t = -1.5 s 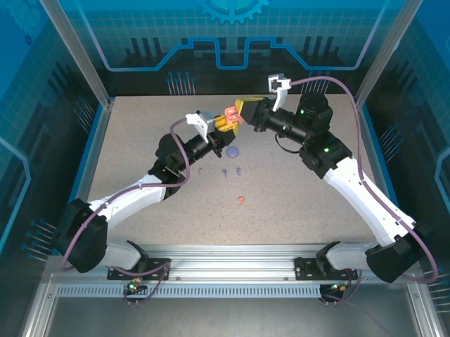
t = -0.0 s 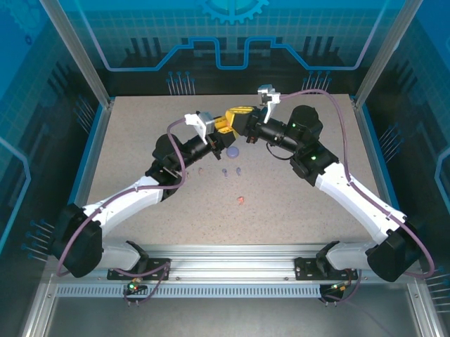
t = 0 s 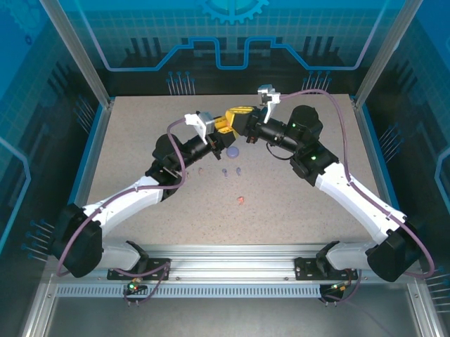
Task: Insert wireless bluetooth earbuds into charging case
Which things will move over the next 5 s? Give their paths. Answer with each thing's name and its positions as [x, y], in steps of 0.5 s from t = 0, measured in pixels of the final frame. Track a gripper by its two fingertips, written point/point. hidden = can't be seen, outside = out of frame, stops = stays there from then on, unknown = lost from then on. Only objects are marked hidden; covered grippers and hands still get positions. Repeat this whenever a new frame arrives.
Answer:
pink charging case: [234, 118] [235, 118] [235, 119] [233, 119] [230, 120] [227, 120] [225, 124] stops
robot's left gripper: [234, 118]/[237, 122] [234, 118]/[237, 122] [234, 120]/[237, 123] [233, 119]/[237, 123] [231, 116]/[234, 120] [226, 120]/[230, 123] [222, 125]/[226, 128] stops
robot's right gripper: [230, 109]/[232, 108] [231, 108]/[233, 107] [232, 115]/[234, 113] [230, 116]/[236, 112] [228, 109]/[238, 104] [239, 107]/[253, 105] [257, 132]/[273, 139] [252, 127]/[264, 137] [229, 114]/[236, 126] [227, 113]/[231, 123] [231, 116]/[235, 125]

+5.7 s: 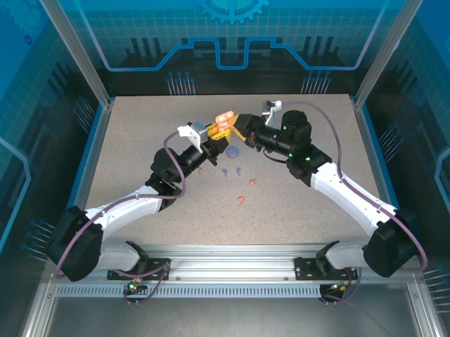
pink charging case: [226, 122] [227, 124] [229, 126] [228, 125] [221, 124] [217, 125] stops
robot's left gripper: [224, 124]/[228, 127] [227, 126]/[232, 130] [229, 128]/[233, 132] [228, 127]/[232, 131] [220, 126]/[224, 129] [216, 127]/[221, 130] stops
robot's right gripper: [233, 117]/[235, 122] [236, 120]/[238, 124] [236, 122]/[239, 125] [246, 115]/[253, 127] [257, 153]/[272, 160] [248, 178]/[263, 181] [237, 178]/[251, 182] [238, 167]/[252, 169] [237, 169]/[249, 170] [238, 183]/[251, 185] [243, 176]/[257, 178]

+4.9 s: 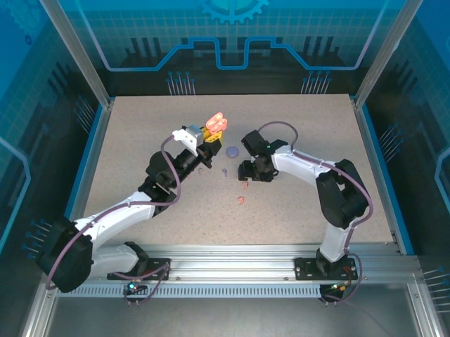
pink charging case: [216, 124] [216, 124] [215, 124] [215, 124] [218, 125] [222, 126] [226, 127] hidden hidden hidden [228, 127]
robot's left gripper: [215, 126]/[220, 129] [215, 126]/[219, 129] [214, 126]/[219, 129] [213, 125]/[218, 128] [213, 126]/[218, 129] [218, 128]/[222, 131] [225, 127]/[229, 131] stops
robot's right gripper: [245, 175]/[260, 176] [242, 181]/[255, 184] [245, 180]/[254, 182] [245, 181]/[250, 183] [246, 162]/[250, 163] [251, 114]/[255, 115] [229, 108]/[233, 106] [220, 118]/[224, 116] [221, 119]/[225, 117] [222, 121]/[226, 119] [218, 125]/[222, 122]

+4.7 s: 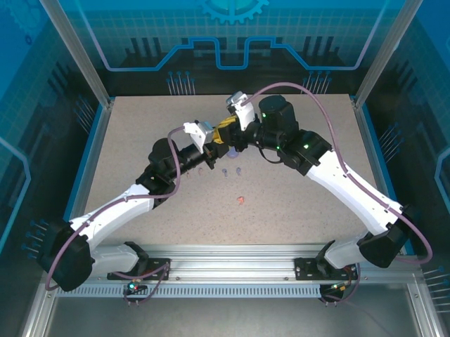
robot's right gripper: [219, 124]/[223, 121] [215, 128]/[224, 121] [226, 117]/[245, 110] [222, 117]/[246, 116] [216, 122]/[241, 121] [221, 124]/[246, 123] [235, 124]/[260, 124] [232, 123]/[251, 123] [228, 122]/[240, 121] [227, 122]/[236, 122] [230, 122]/[232, 122]

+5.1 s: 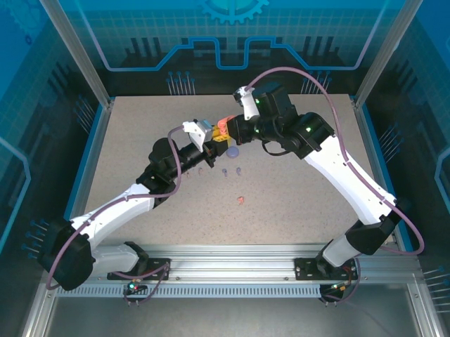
robot's right gripper: [230, 122]/[232, 122] [228, 123]/[230, 123] [227, 126]/[229, 125] [219, 134]/[231, 123] [238, 118]/[258, 109] [221, 128]/[245, 119] [218, 131]/[242, 121] [223, 128]/[248, 119] [230, 126]/[254, 118] [235, 123]/[259, 117] [258, 158]/[277, 159]

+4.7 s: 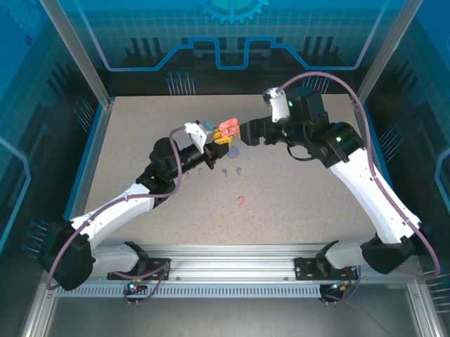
pink charging case: [229, 128] [220, 125] [211, 121] [207, 121] [204, 121] [204, 121] [204, 121] [204, 121] [205, 121] [206, 122] [211, 124]
pink earbud: [226, 132] [217, 129] [209, 126] [204, 125] [201, 125] [201, 125] [201, 125] [201, 125] [202, 125] [203, 126] [208, 128]
robot's left gripper: [228, 130]/[231, 134] [216, 123]/[220, 126] [210, 123]/[214, 126] [204, 122]/[209, 125] [203, 123]/[207, 126] [203, 123]/[207, 126] [203, 123]/[207, 126] [203, 123]/[207, 126] [203, 123]/[207, 126] [204, 124]/[208, 127] [209, 126]/[213, 129]
robot's right gripper: [243, 124]/[266, 120] [256, 178]/[270, 180] [238, 189]/[250, 191] [236, 193]/[248, 194] [236, 194]/[246, 194] [237, 194]/[246, 195] [238, 195]/[245, 195] [240, 196]/[245, 196] [243, 187]/[248, 187] [248, 154]/[254, 155] [248, 111]/[255, 112]

